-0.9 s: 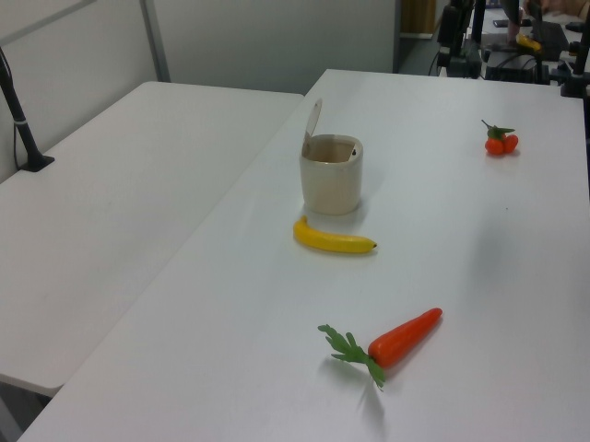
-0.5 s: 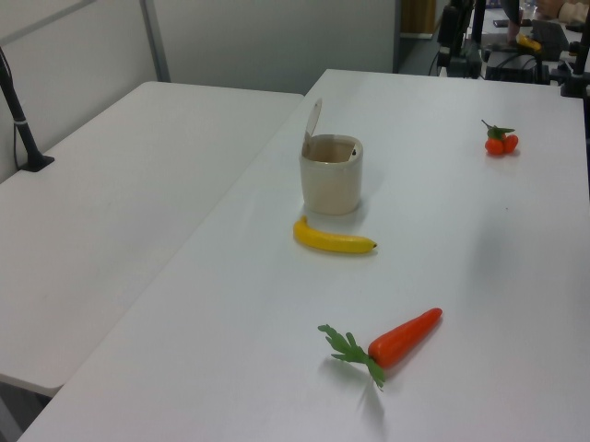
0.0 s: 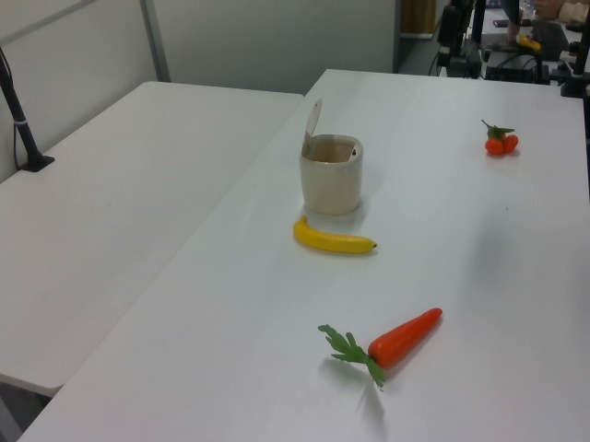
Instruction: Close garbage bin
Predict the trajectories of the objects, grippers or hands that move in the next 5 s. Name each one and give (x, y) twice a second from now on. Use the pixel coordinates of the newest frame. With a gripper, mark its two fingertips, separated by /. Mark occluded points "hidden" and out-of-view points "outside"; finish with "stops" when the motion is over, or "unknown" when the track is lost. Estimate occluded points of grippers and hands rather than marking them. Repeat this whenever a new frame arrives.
gripper: (453, 54)/(442, 66) (452, 55)/(441, 66) (445, 60)/(439, 67) (441, 64)/(440, 65) (439, 66)/(439, 66) (416, 66)/(416, 66) (371, 50)/(371, 50) (345, 56)/(344, 56) (322, 75)/(322, 75) (314, 90)/(314, 91) (313, 95)/(313, 95)

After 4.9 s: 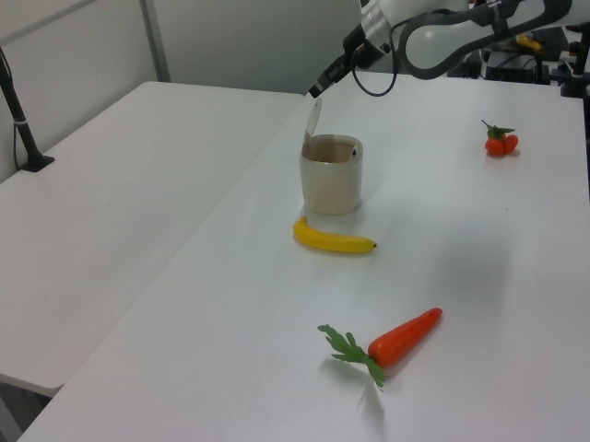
cream garbage bin lid: (312, 125) (316, 129) (322, 135) (328, 143) (330, 148) stops
gripper: (313, 94)/(313, 94) (317, 105)/(317, 105) (333, 116)/(332, 116) (343, 133)/(342, 133) (348, 145)/(348, 145) (349, 146)/(349, 146) (349, 143)/(349, 143) (377, 113)/(374, 116) (437, 76)/(419, 87) (454, 68)/(436, 78) (453, 67)/(440, 80)

